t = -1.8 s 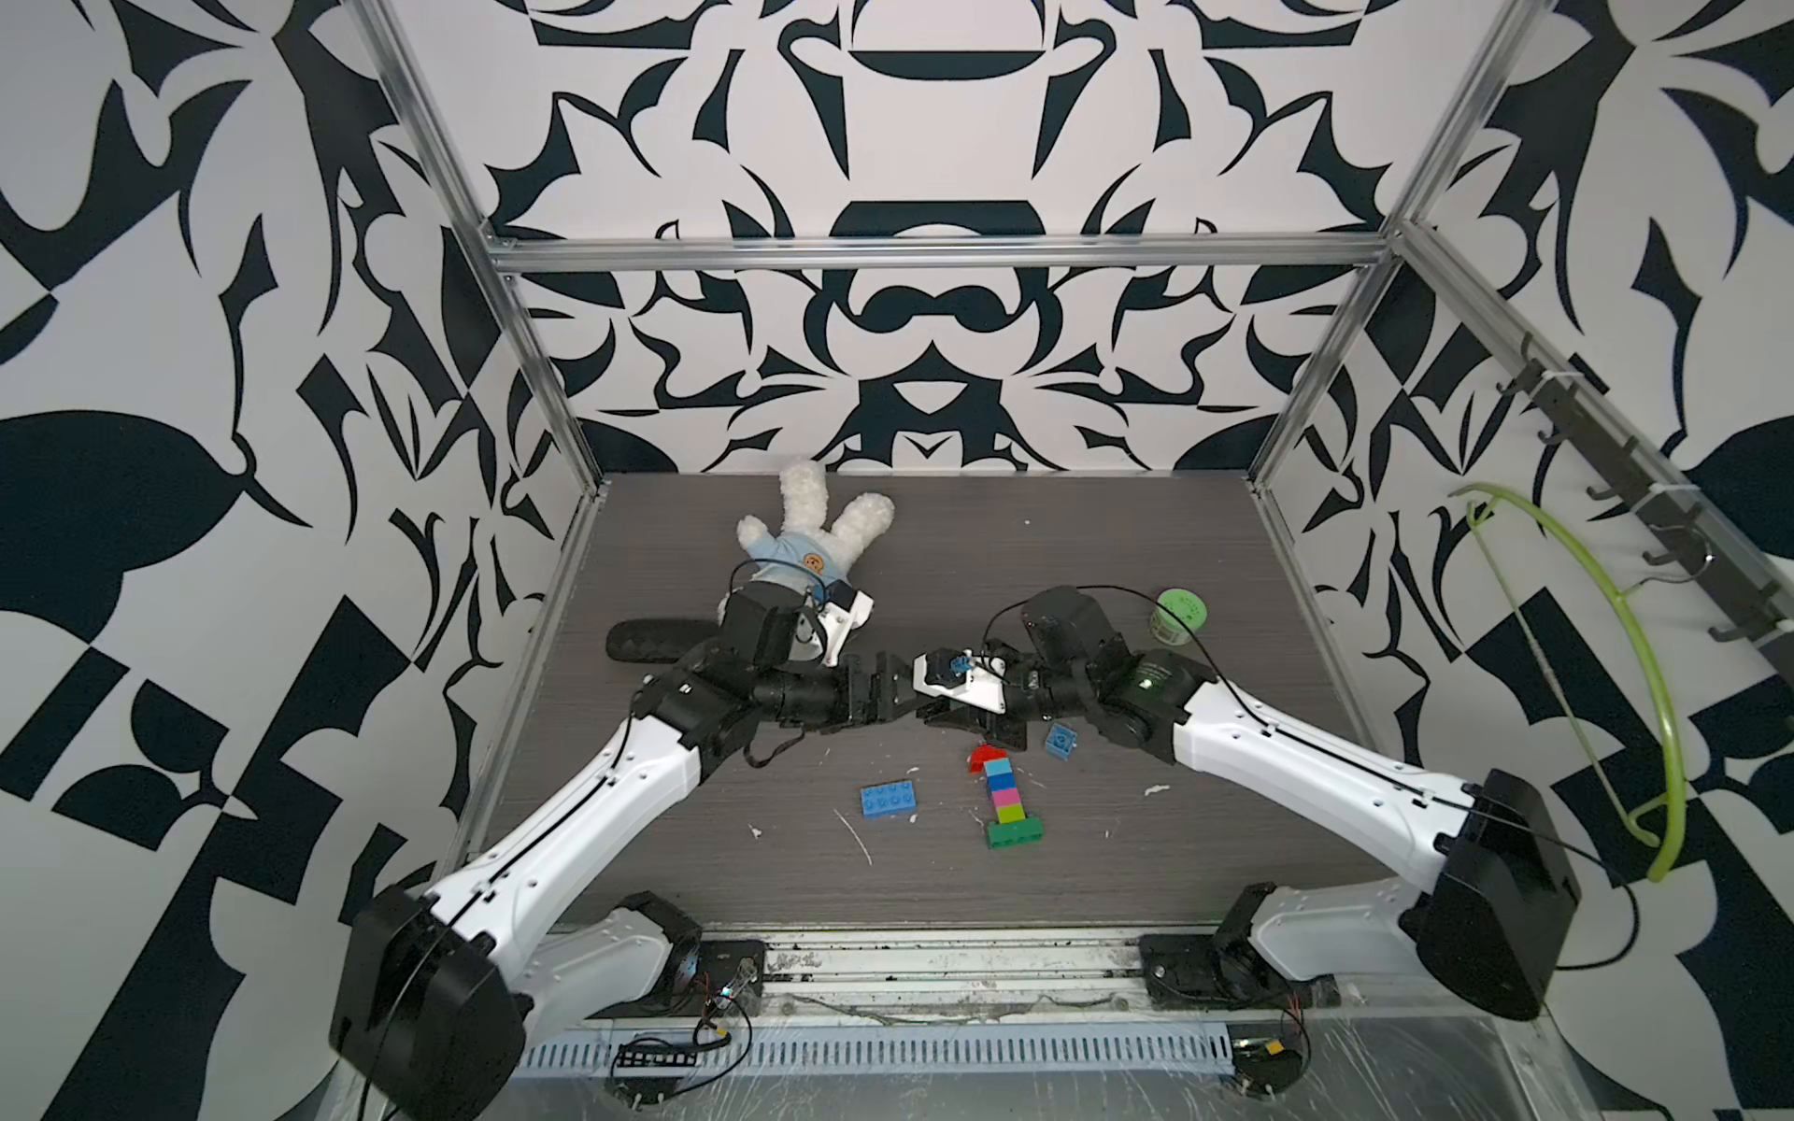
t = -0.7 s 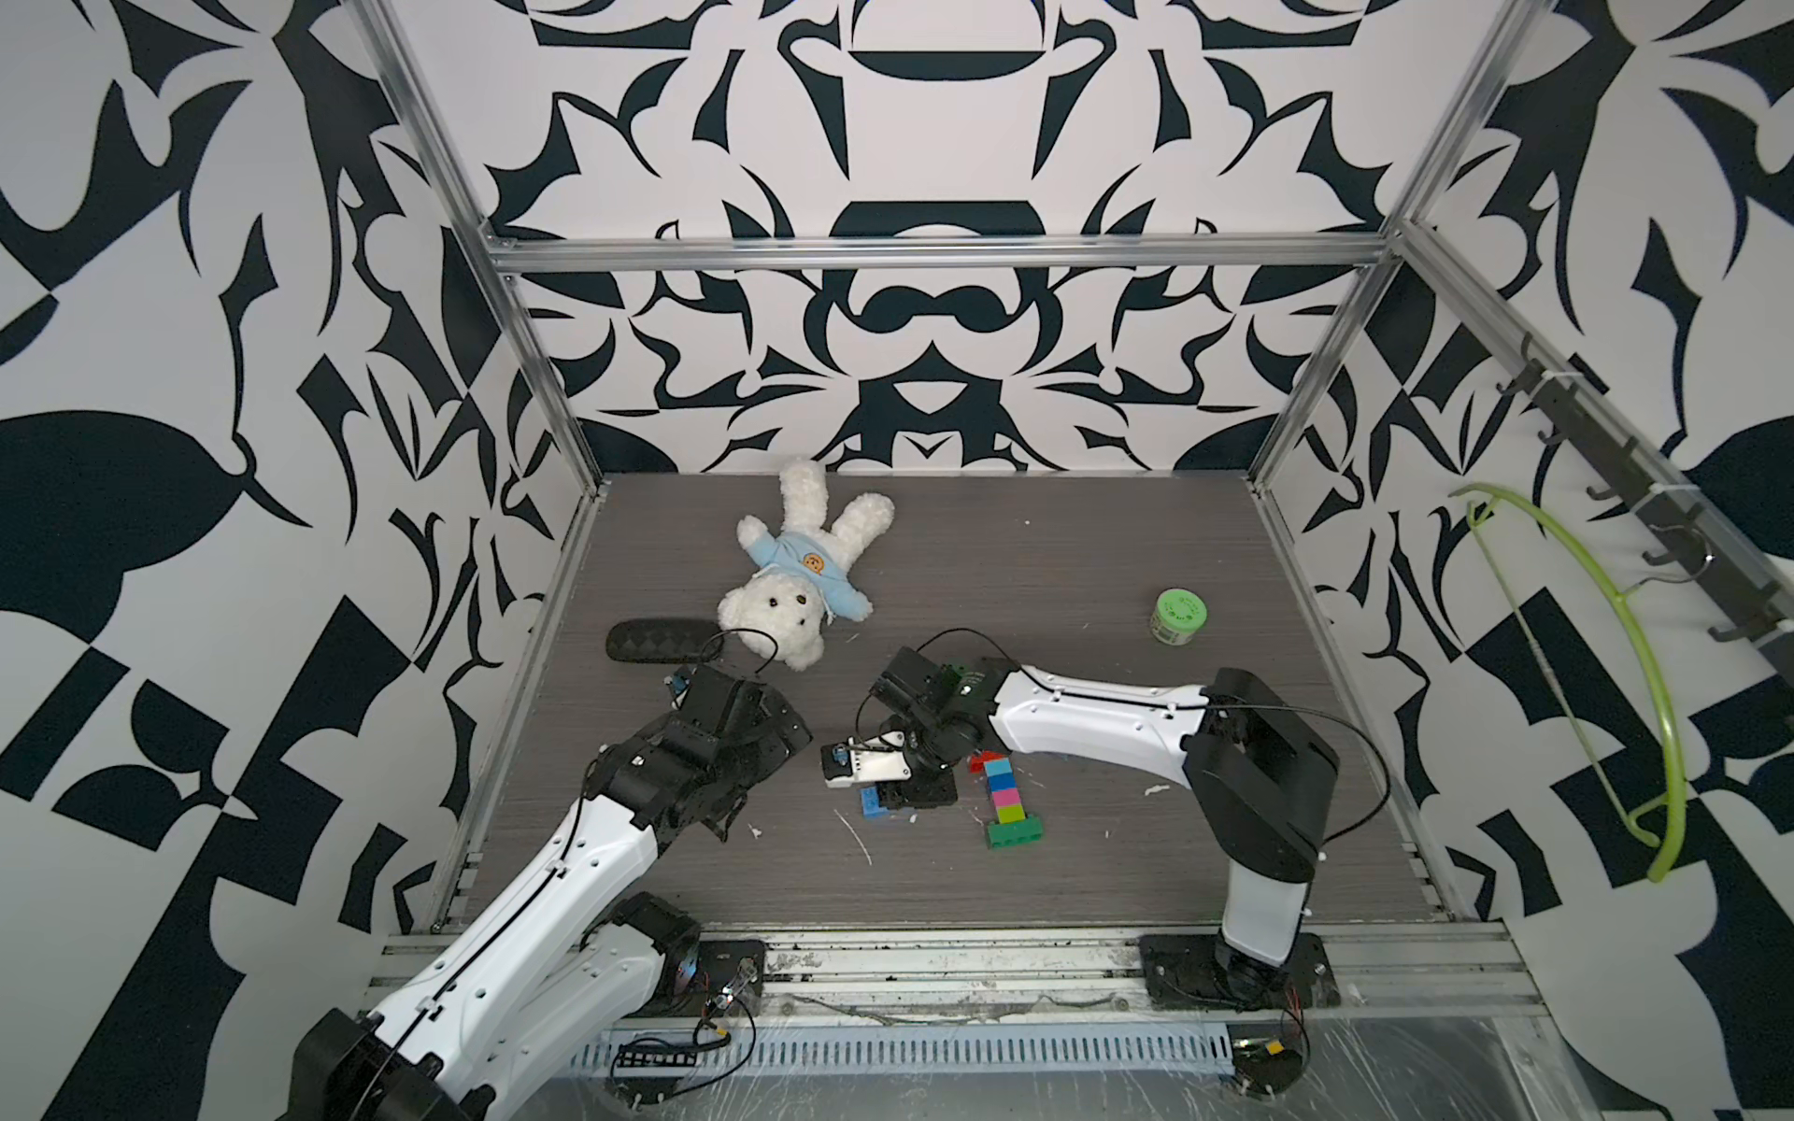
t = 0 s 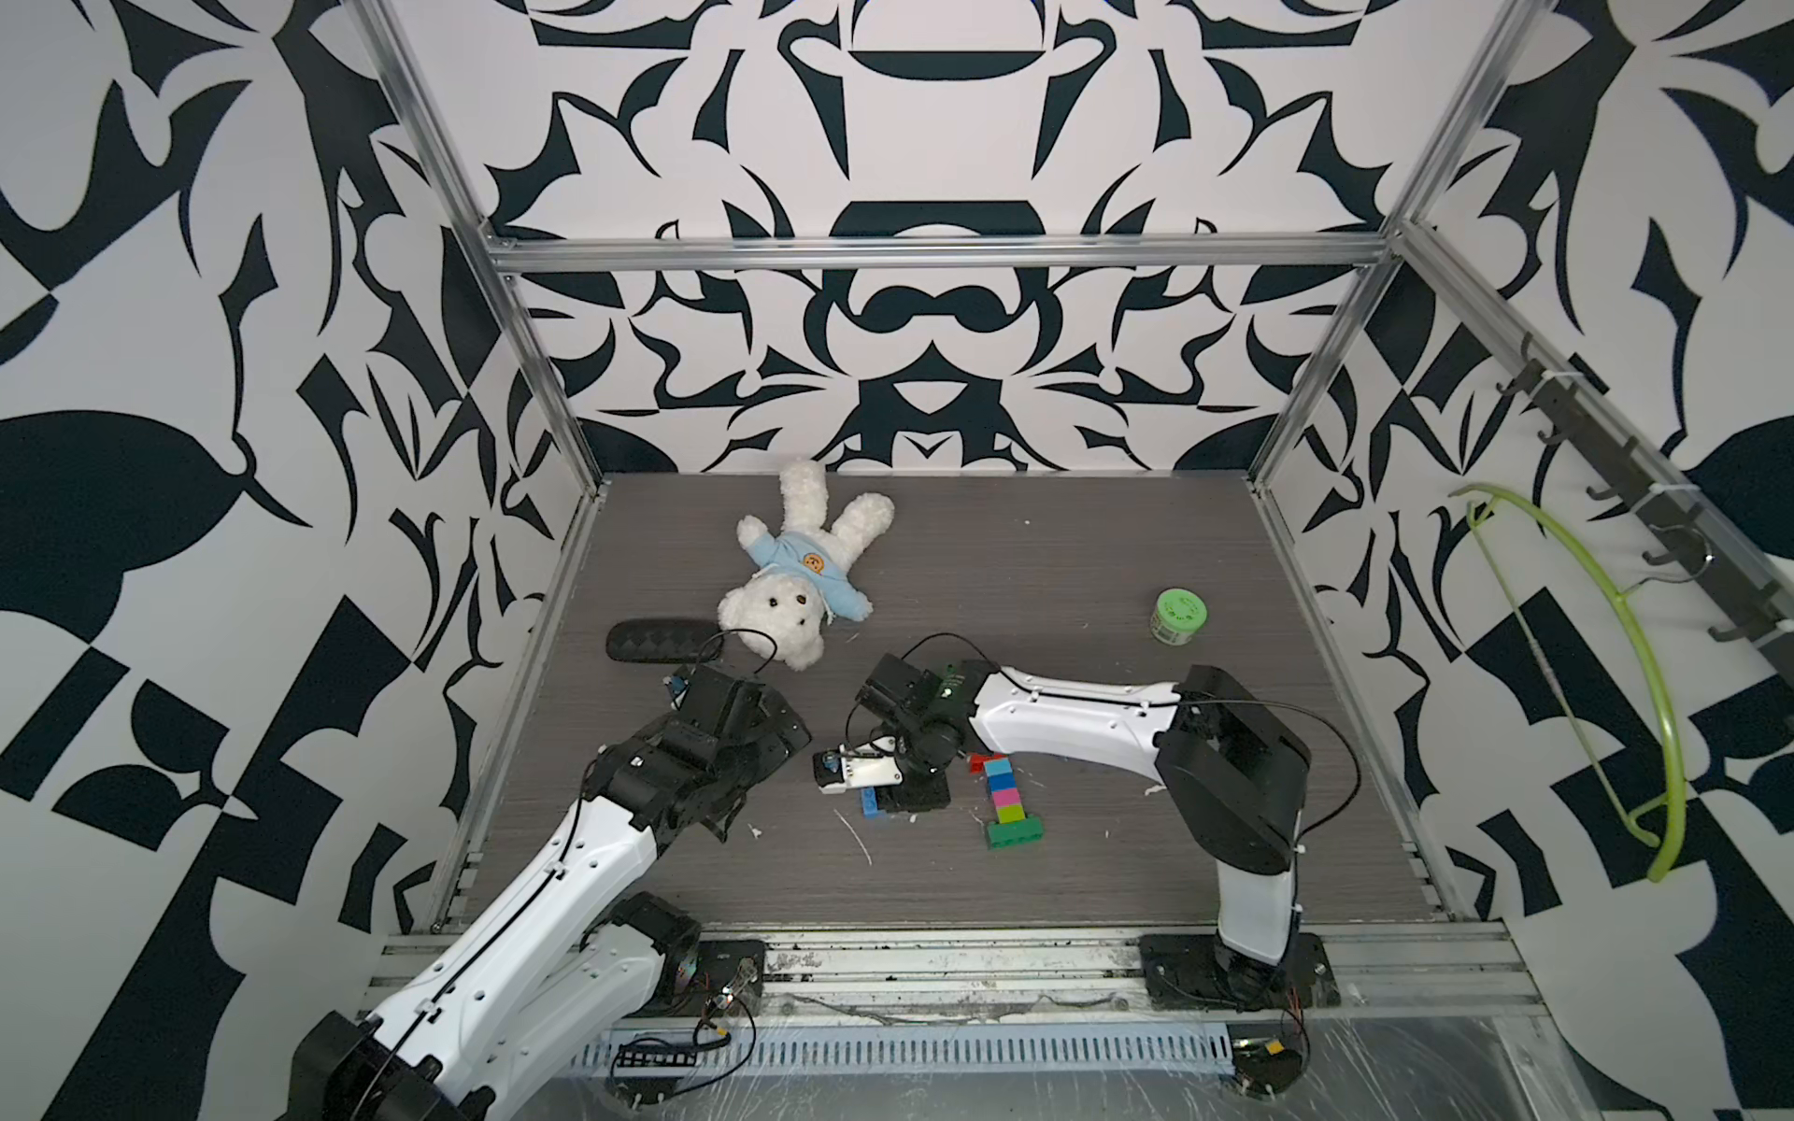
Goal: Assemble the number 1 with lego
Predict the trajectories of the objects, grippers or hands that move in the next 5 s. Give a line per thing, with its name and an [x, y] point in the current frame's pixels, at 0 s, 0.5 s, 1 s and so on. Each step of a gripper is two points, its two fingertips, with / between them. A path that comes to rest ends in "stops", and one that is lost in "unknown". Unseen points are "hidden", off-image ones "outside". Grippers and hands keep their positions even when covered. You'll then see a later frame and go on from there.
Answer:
robot's left gripper: [740, 772]/[800, 721] [738, 774]/[797, 722] [758, 787]/[816, 742] [817, 807]/[855, 777] [839, 809]/[870, 782] [850, 810]/[876, 787] [846, 826]/[872, 803] [827, 768]/[862, 746] [883, 691]/[936, 680] [960, 674]/[1014, 679] [972, 682]/[1014, 691]
robot's right gripper: [884, 805]/[881, 783] [882, 812]/[878, 770] [873, 770]/[894, 730] [889, 769]/[913, 759] [882, 782]/[906, 773] [888, 790]/[906, 784] [886, 793]/[904, 786] [877, 778]/[916, 761] [1008, 681]/[1046, 682] [1088, 682]/[1128, 689] [1096, 683]/[1135, 691]

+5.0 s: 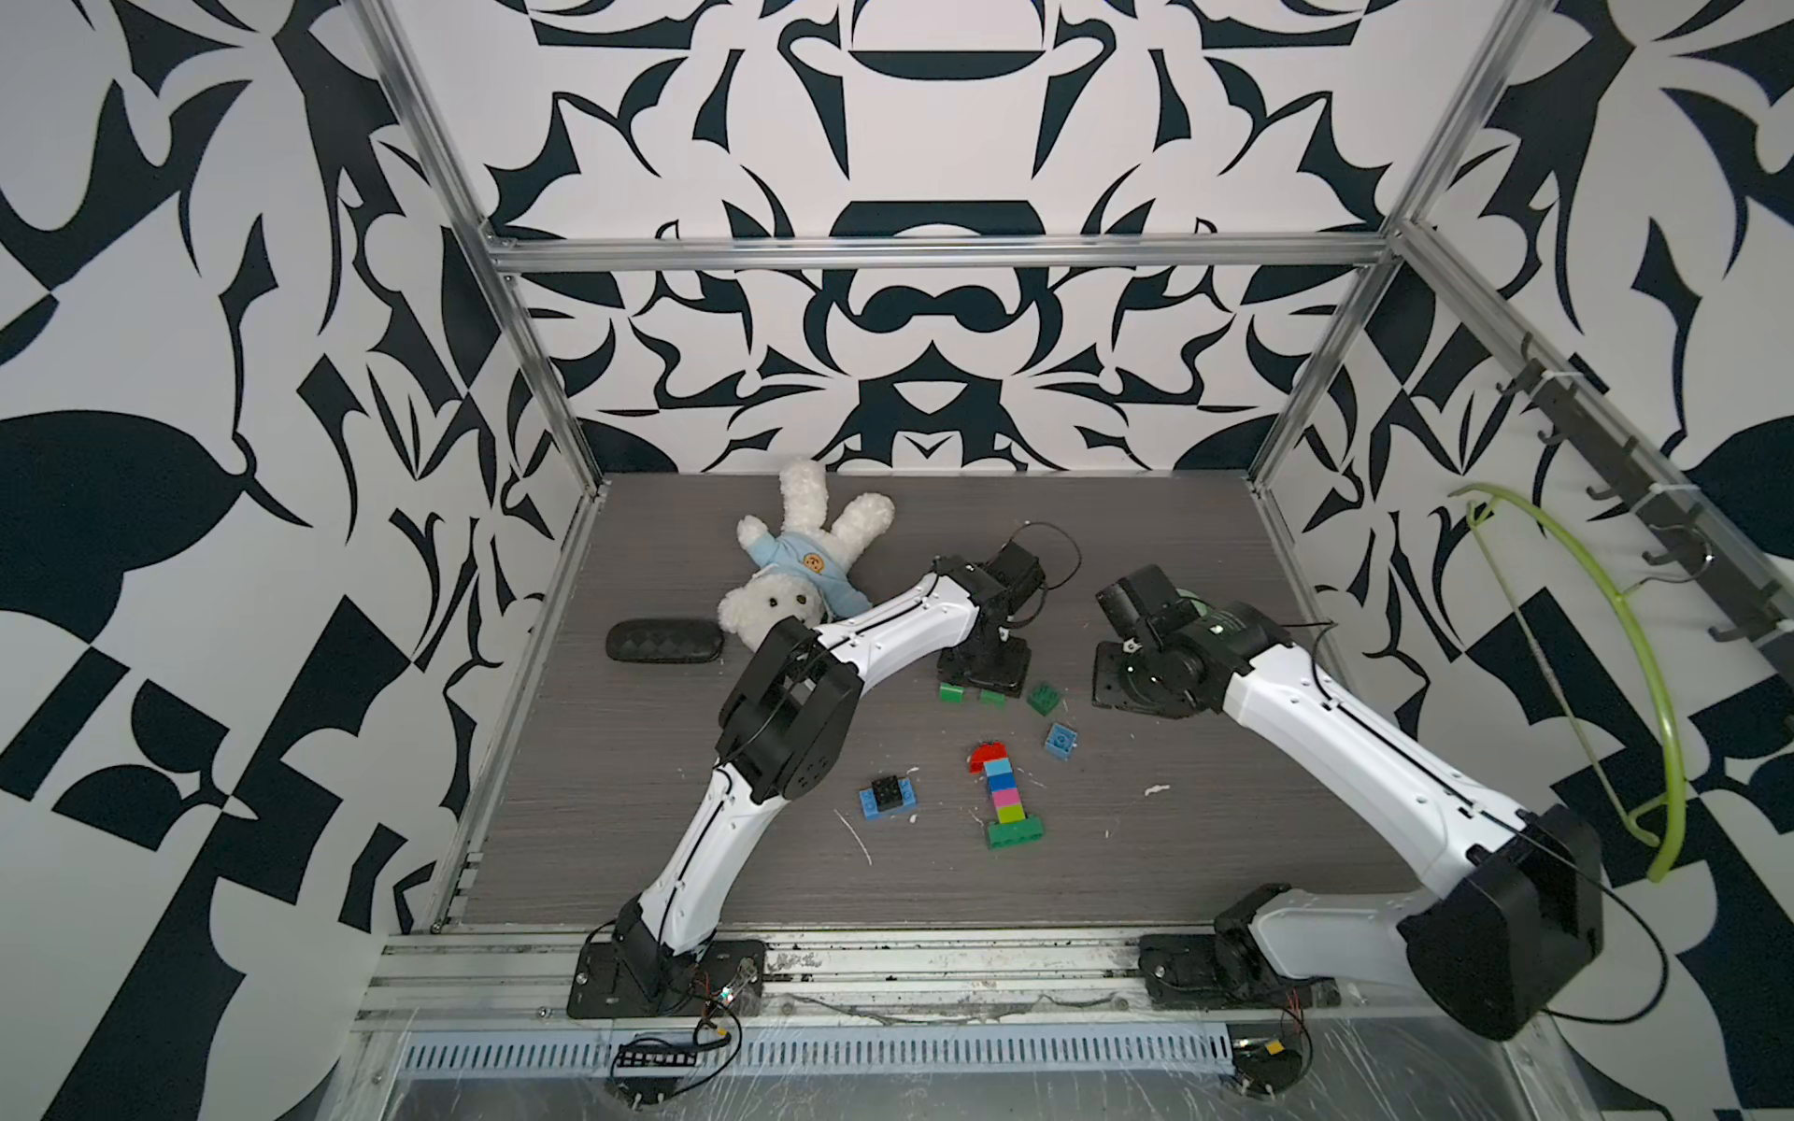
small green lego brick: [995, 695] [995, 695] hidden hidden hidden hidden hidden hidden hidden [886, 788] [886, 788]
robot's left gripper: [971, 681]/[1015, 690] [985, 683]/[1007, 689] [948, 669]/[971, 679] [908, 721]/[917, 747] [887, 763]/[892, 788] [889, 765]/[896, 789] [888, 770]/[896, 794] [887, 776]/[894, 801] [888, 747]/[909, 807] [815, 680]/[888, 693] [743, 764]/[801, 725]
robot's right gripper: [1096, 683]/[1135, 691] [1096, 683]/[1134, 691] [1097, 685]/[1135, 693] [1097, 686]/[1136, 693] [1092, 689]/[1130, 695] [1090, 691]/[1127, 697] [1089, 692]/[1126, 698] [1088, 693]/[1124, 699] [1083, 693]/[1119, 698] [942, 750]/[973, 741] [886, 782]/[913, 772]

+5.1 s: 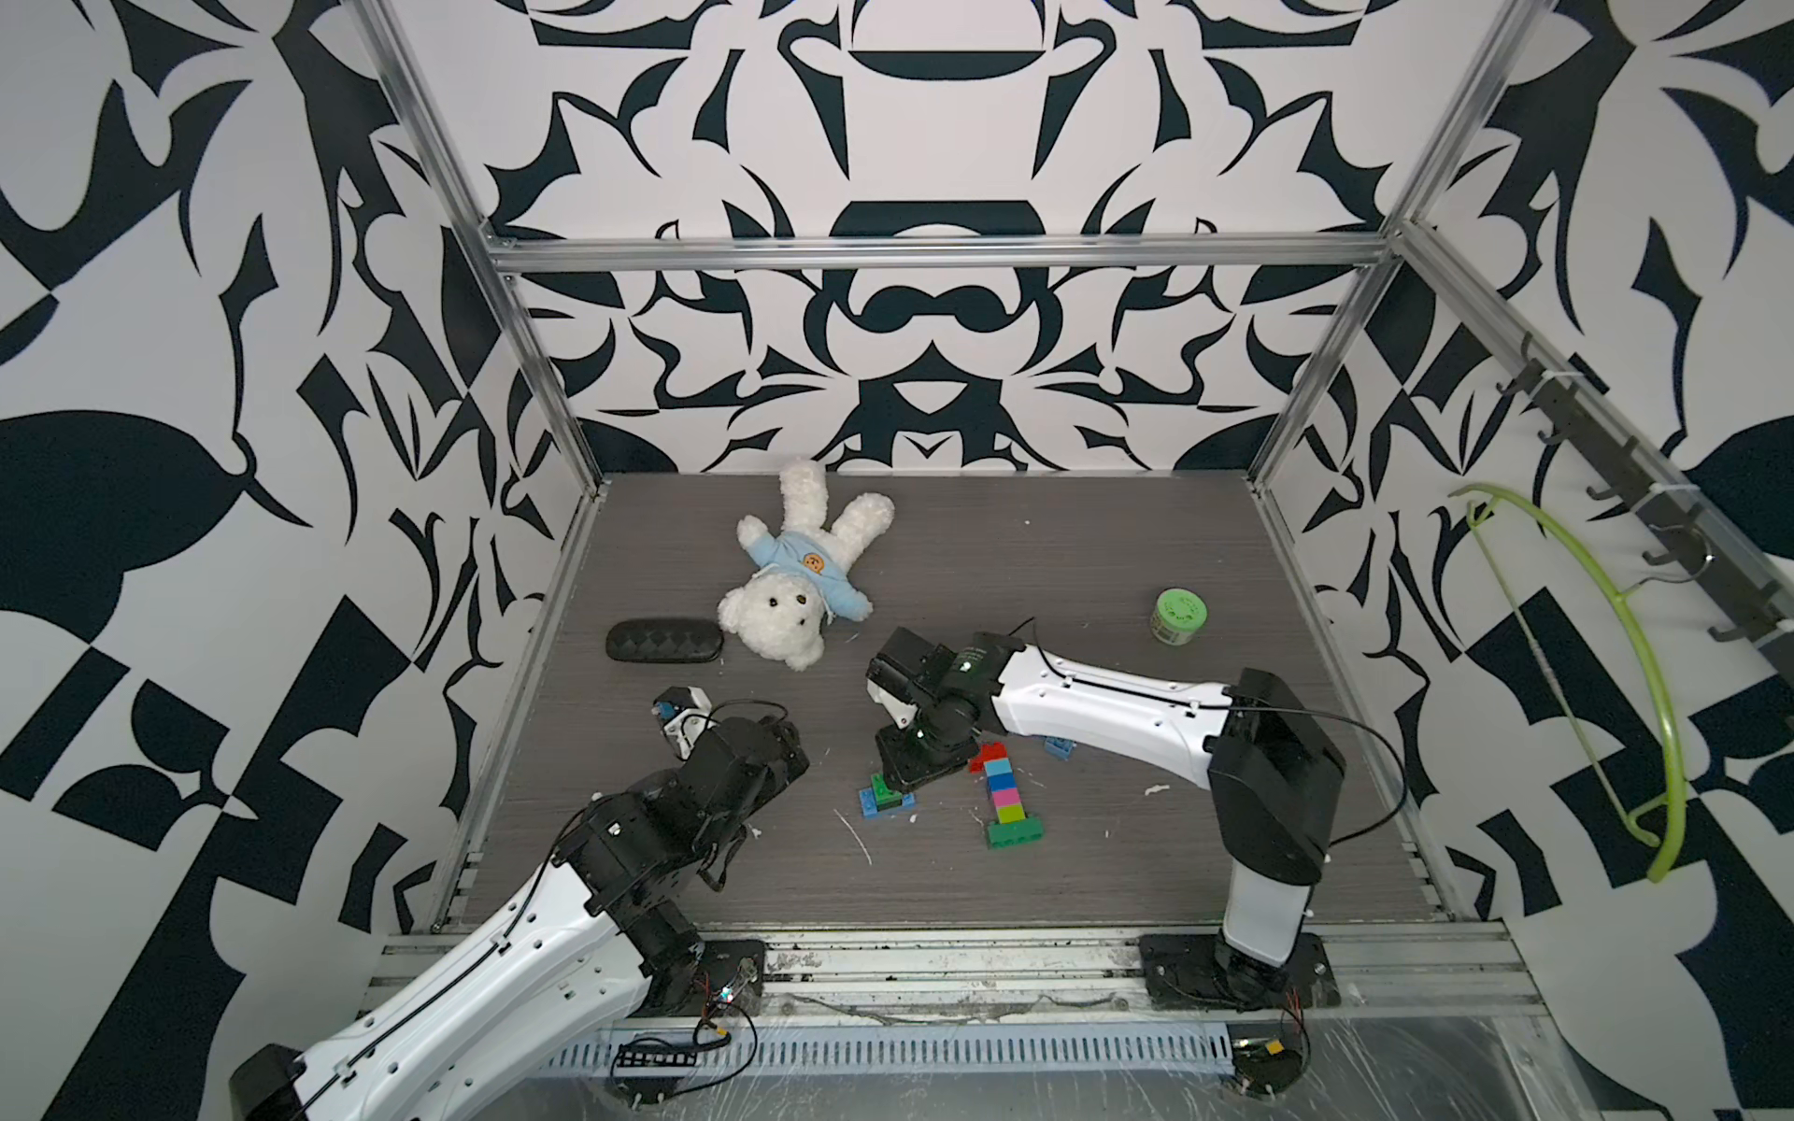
robot's right gripper: [883, 782]/[908, 772] [884, 784]/[902, 777] [885, 788]/[903, 782] [874, 758]/[907, 748] [995, 697]/[1031, 695] [1022, 693]/[1070, 701] [1019, 679]/[1062, 697] [1012, 687]/[1043, 702] stops

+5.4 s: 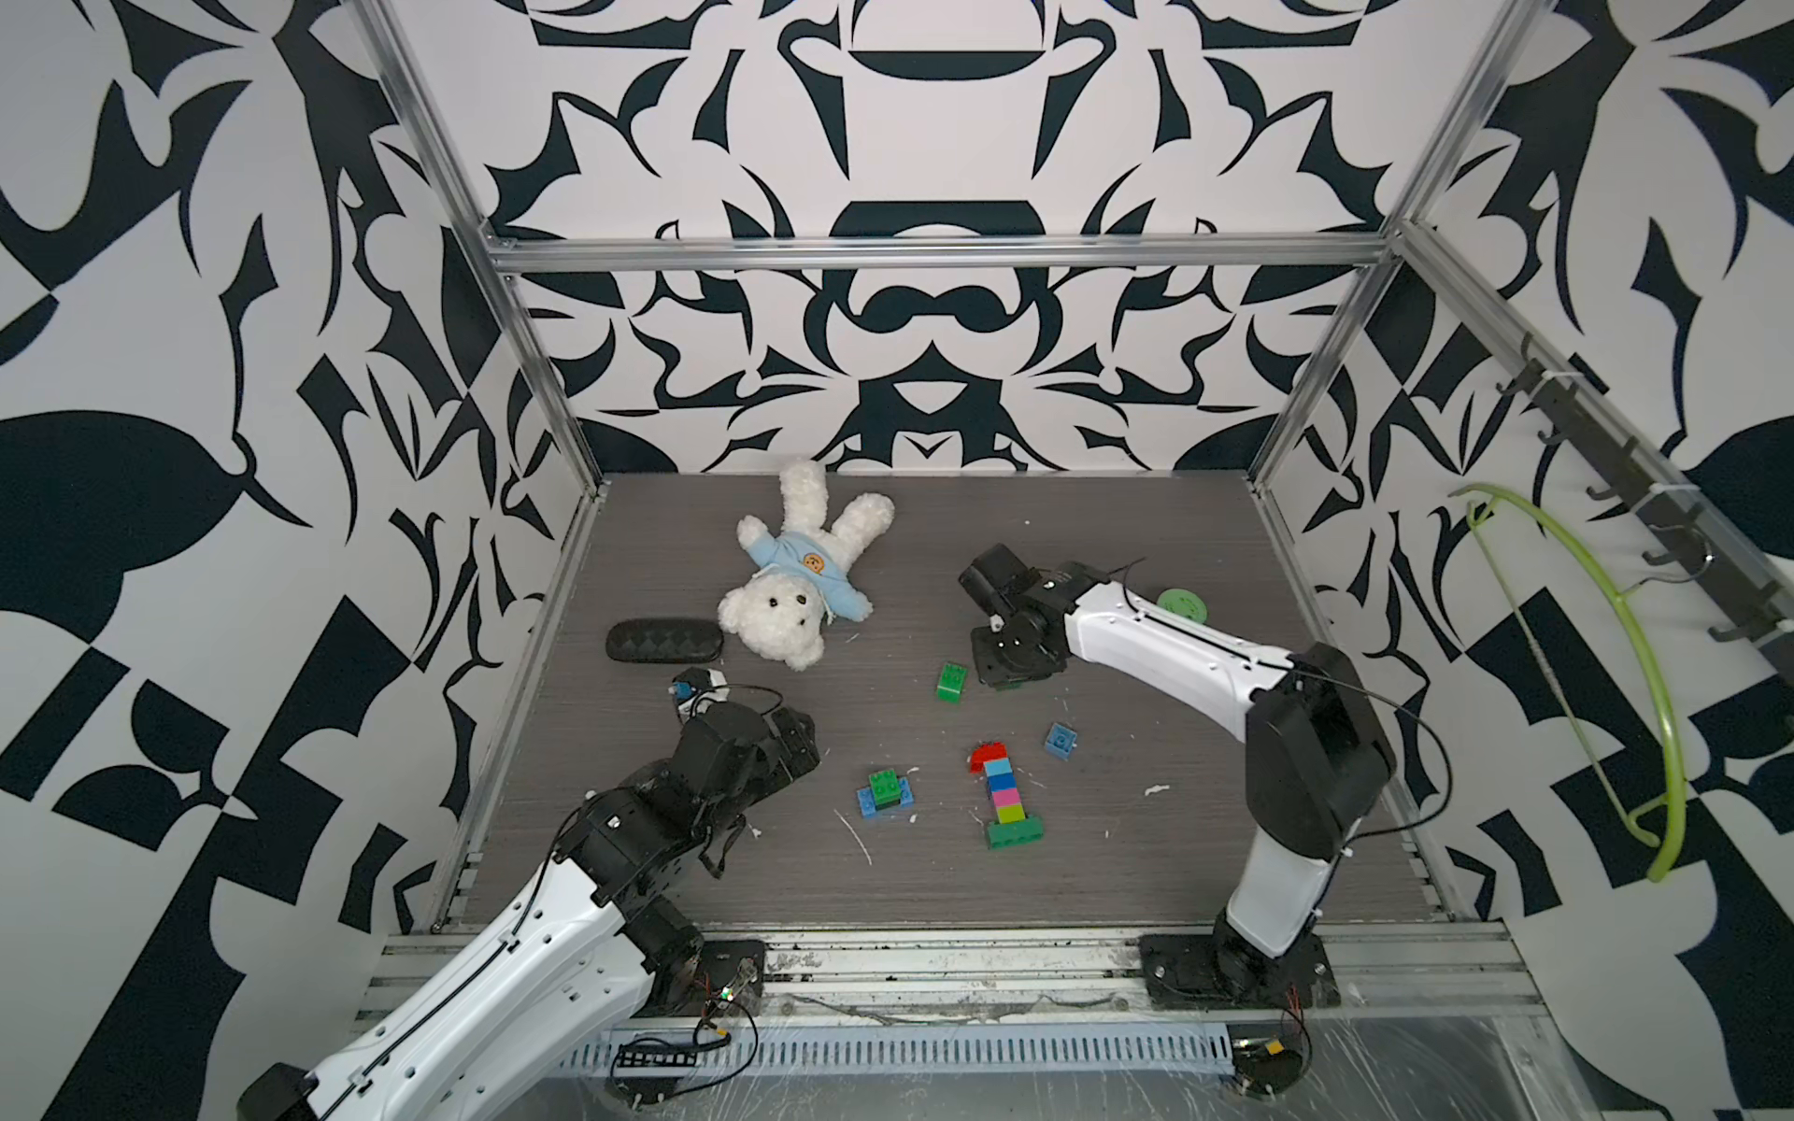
small dark green lego brick: [1001, 675] hidden hidden hidden hidden hidden [886, 785] stops
robot's left gripper: [745, 757]/[810, 721] [727, 774]/[777, 720] [712, 784]/[756, 727] [710, 790]/[754, 731] [710, 790]/[754, 732] [710, 790]/[755, 732] [715, 790]/[760, 733] [725, 789]/[771, 734] stops
robot's right gripper: [987, 667]/[1008, 665] [887, 737]/[892, 713] [883, 793]/[875, 769] [873, 793]/[864, 769] [871, 799]/[863, 776] [869, 812]/[854, 761] [867, 738]/[884, 711] [883, 754]/[909, 748] [881, 773]/[904, 768] stops

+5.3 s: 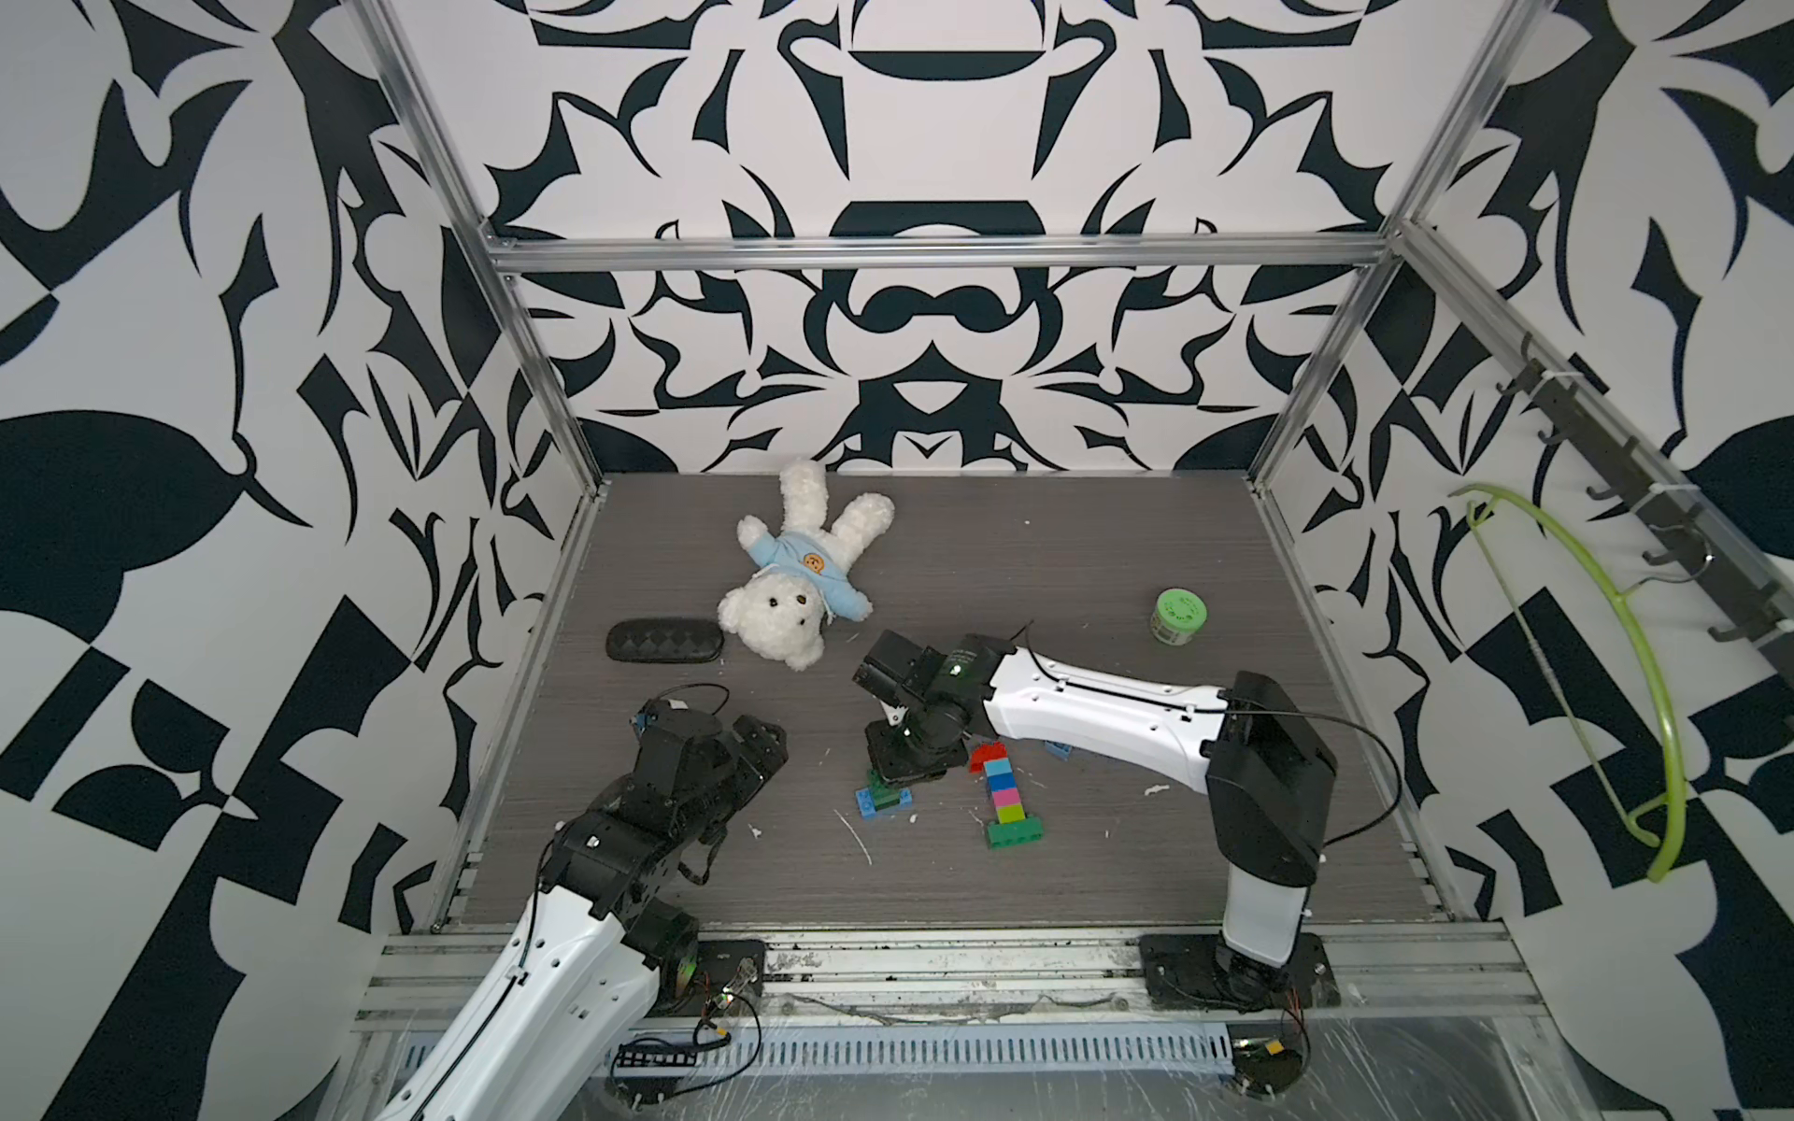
robot's left gripper: [735, 785]/[782, 732] [775, 771]/[819, 737] [811, 770]/[850, 746] [844, 792]/[870, 776] [851, 798]/[869, 787] [860, 792]/[873, 783] [846, 779]/[878, 762] [822, 727]/[867, 711] [788, 699]/[837, 678] [773, 703]/[822, 678] [772, 702]/[820, 677]
robot's right gripper: [885, 781]/[895, 779] [879, 780]/[893, 777] [871, 746]/[902, 740] [873, 778]/[896, 776] [873, 781]/[889, 780] [874, 782]/[887, 781] [876, 757]/[914, 754] [997, 713]/[1043, 719] [1062, 719]/[1123, 738] [1040, 728]/[1100, 749] [1025, 733]/[1066, 750]

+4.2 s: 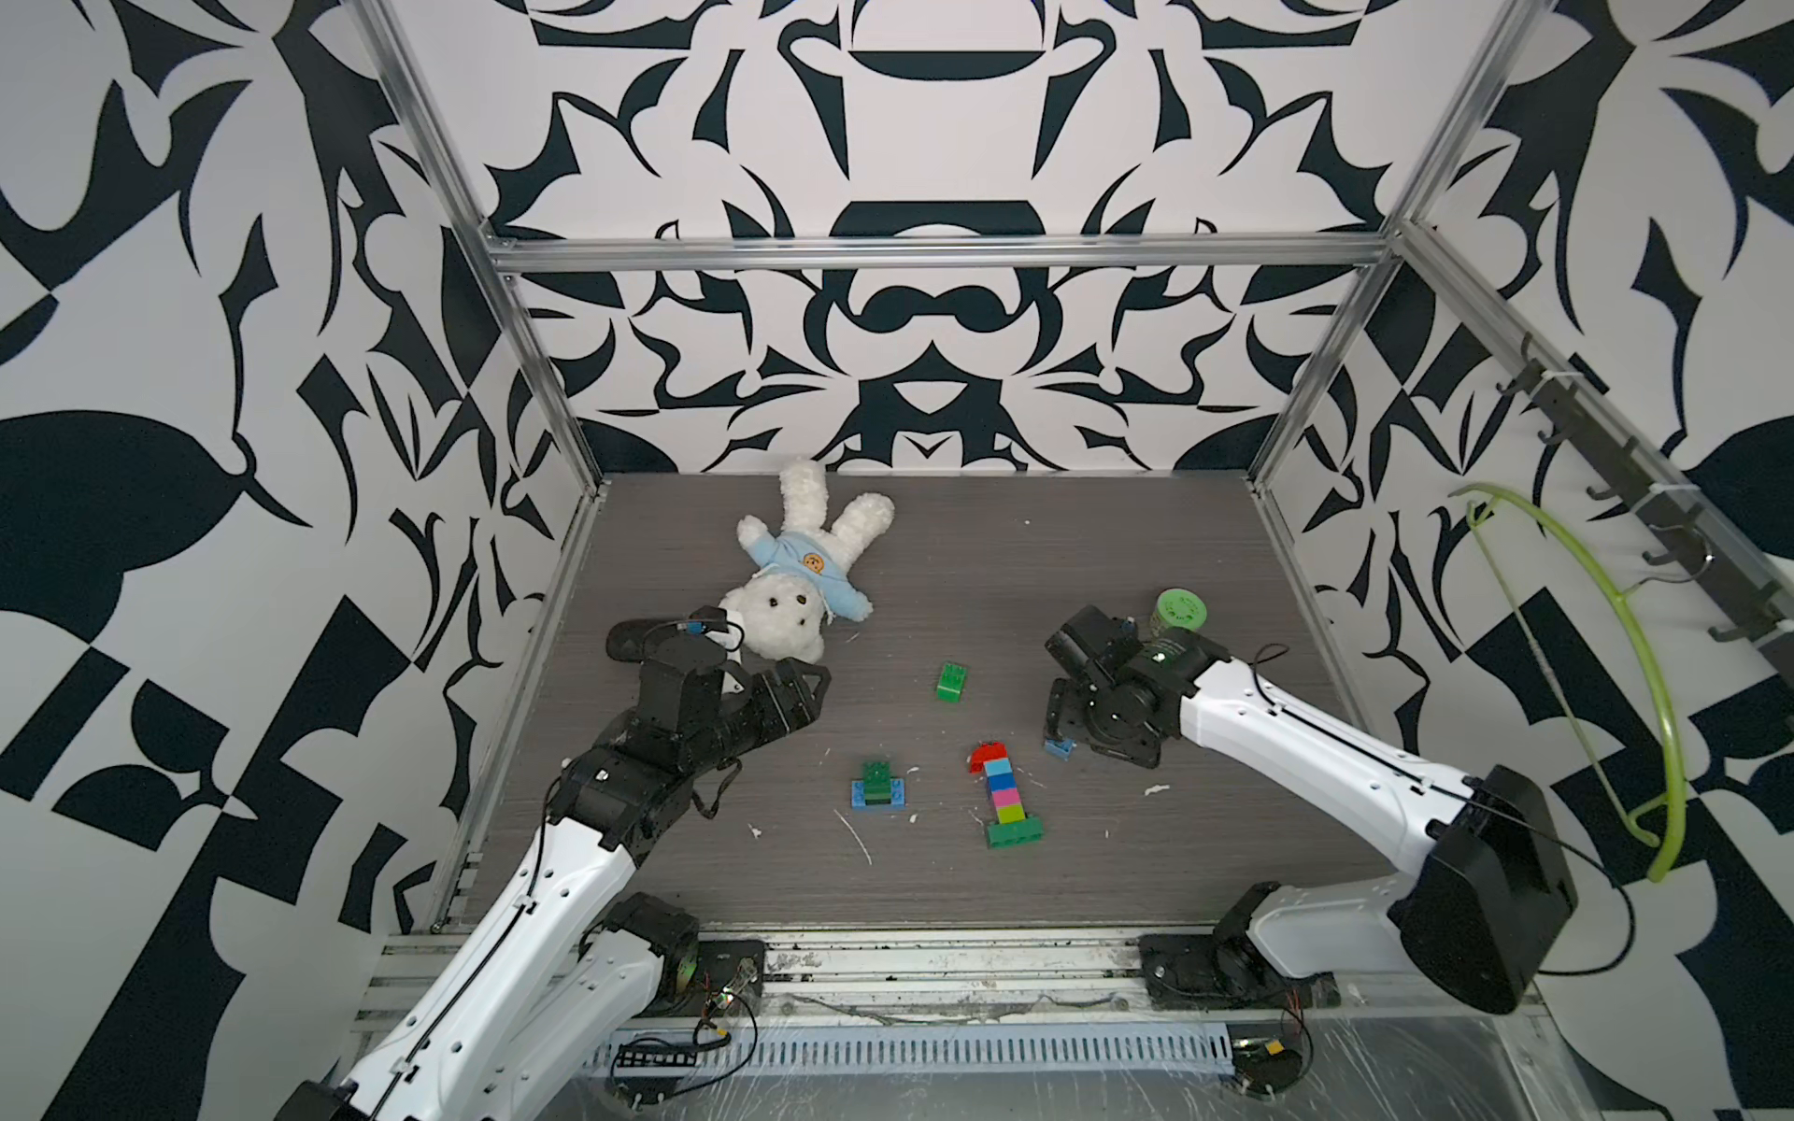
small blue lego brick: [1060, 740] hidden hidden hidden hidden [990, 653] [934, 674] [900, 665] [883, 655] stops
robot's left gripper: [779, 697]/[828, 675] [773, 703]/[821, 677] [772, 701]/[820, 676] [773, 700]/[820, 675] [768, 689]/[823, 668] [778, 620]/[845, 660] [832, 616]/[874, 708] [873, 640]/[895, 740] [874, 633]/[899, 703] [875, 641]/[894, 694] [876, 645]/[890, 681]
robot's right gripper: [1053, 723]/[1114, 743] [1026, 726]/[1081, 748] [1029, 735]/[1066, 750] [1038, 734]/[1059, 741] [1022, 695]/[1043, 701] [966, 656]/[982, 658] [917, 681]/[926, 681] [890, 671]/[894, 671] [868, 666]/[871, 667] stops

